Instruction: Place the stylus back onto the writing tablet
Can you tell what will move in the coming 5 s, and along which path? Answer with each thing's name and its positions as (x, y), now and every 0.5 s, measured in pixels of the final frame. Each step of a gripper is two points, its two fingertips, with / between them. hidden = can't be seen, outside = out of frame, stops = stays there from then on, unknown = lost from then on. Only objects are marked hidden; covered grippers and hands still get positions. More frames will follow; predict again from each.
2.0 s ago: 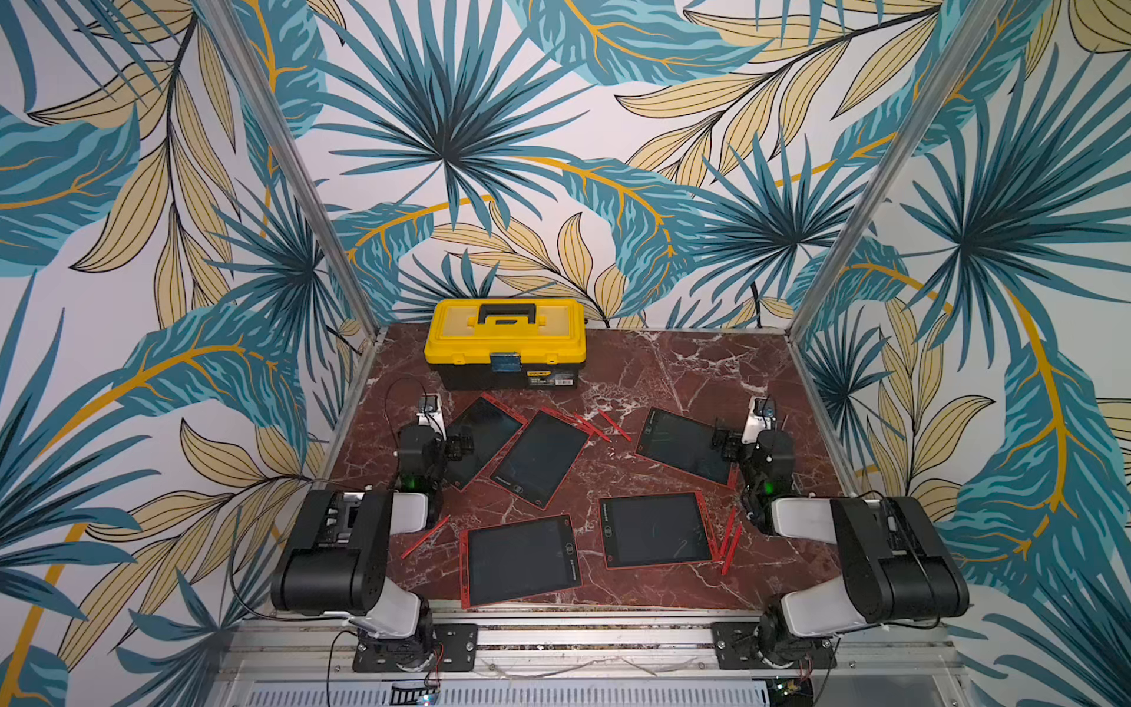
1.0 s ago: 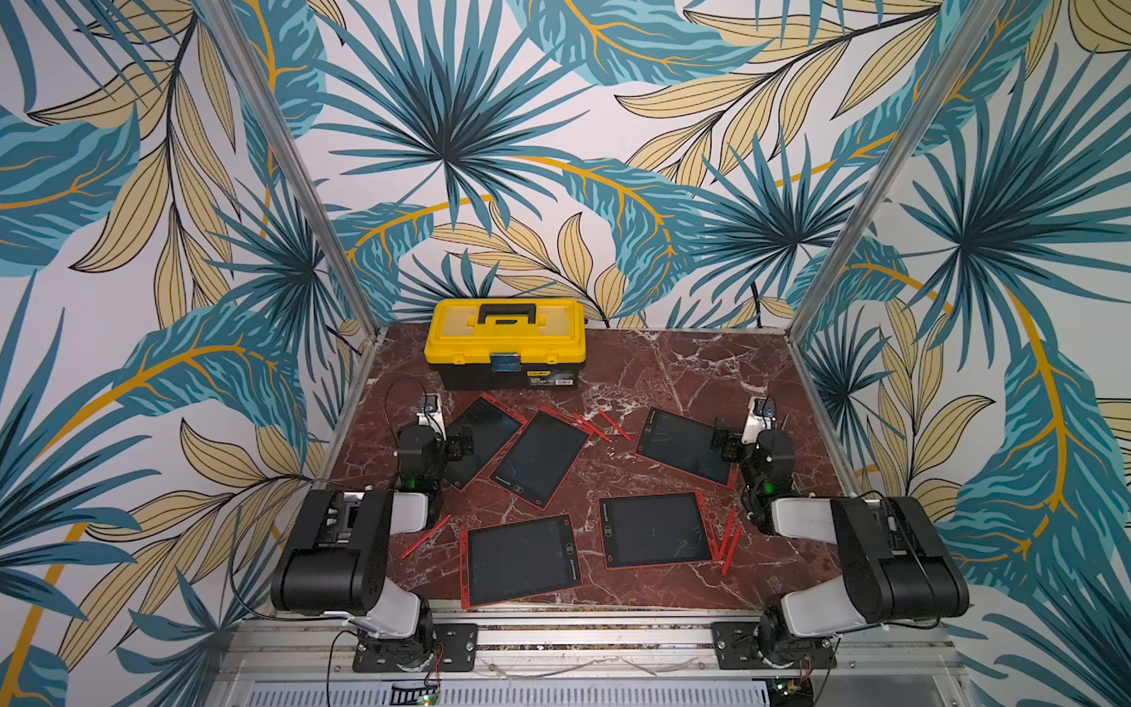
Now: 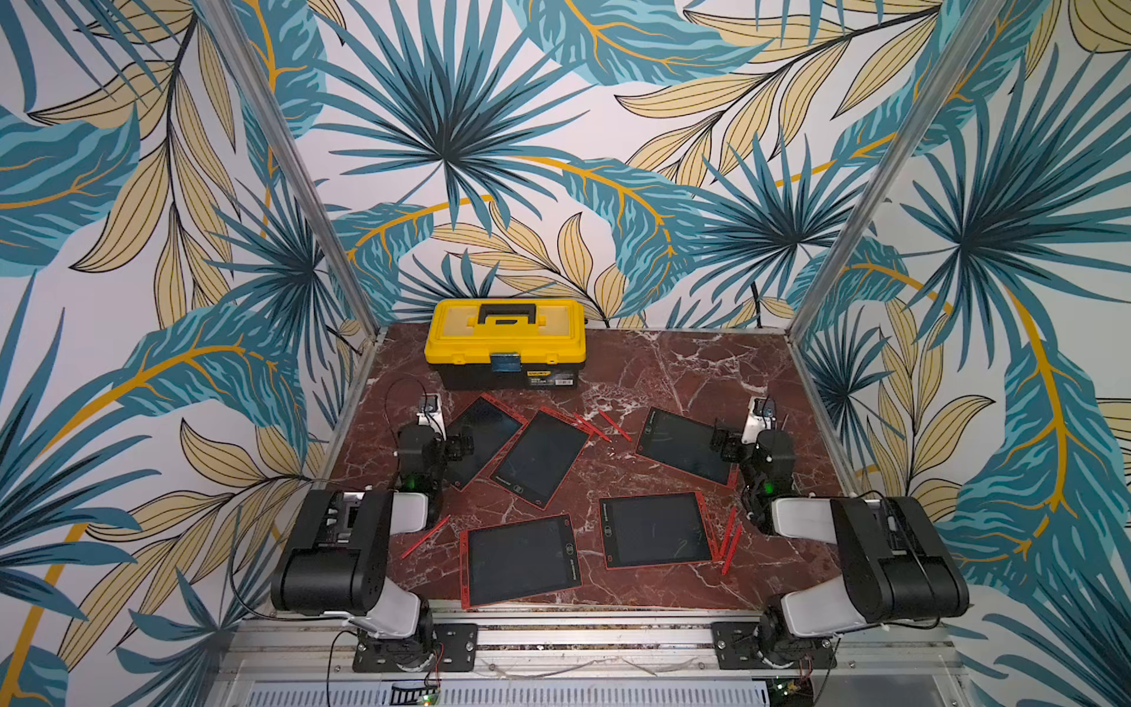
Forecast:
left gripper: (474, 449)/(470, 428) (470, 444)/(467, 422) (473, 441)/(468, 418) (489, 487)/(482, 464) (500, 525)/(499, 504) (502, 537)/(507, 520) (505, 539)/(512, 523) (507, 537)/(514, 523) (504, 536)/(511, 521) (507, 525)/(514, 512) (506, 507)/(513, 495)
right gripper: (712, 451)/(716, 430) (714, 451)/(719, 430) (723, 426)/(730, 402) (676, 446)/(681, 423) (647, 467)/(650, 444) (643, 479)/(645, 454) (643, 479)/(645, 456) (645, 481)/(647, 460) (647, 484)/(649, 461) (648, 486)/(650, 464) (662, 492)/(664, 471)

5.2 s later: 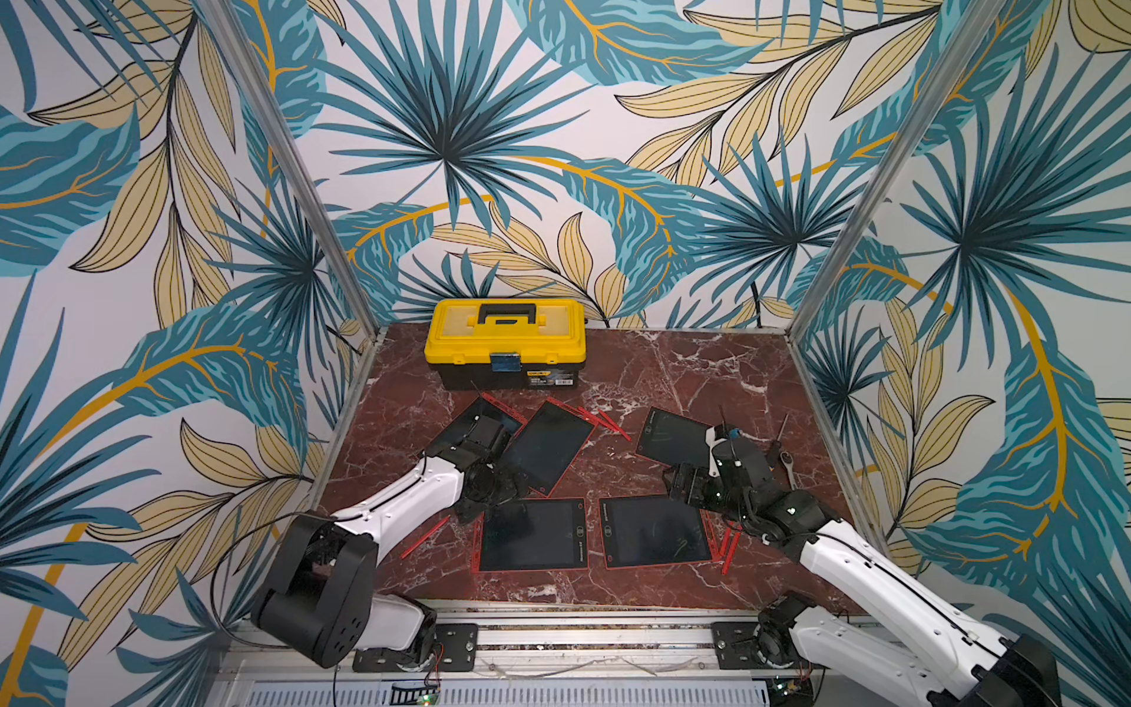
left gripper: (505, 500)/(512, 488) (557, 481)/(562, 456) (621, 477)/(639, 460) (627, 476)/(655, 463) (628, 483)/(661, 471) (629, 488)/(664, 474) (631, 491)/(666, 477) (631, 491)/(666, 477) (629, 491)/(666, 475) (627, 491)/(659, 474) (626, 490)/(656, 471)
right gripper: (668, 495)/(670, 474) (709, 513)/(712, 493) (725, 516)/(729, 498) (722, 515)/(727, 501) (722, 516)/(729, 506) (721, 516)/(731, 516) stops

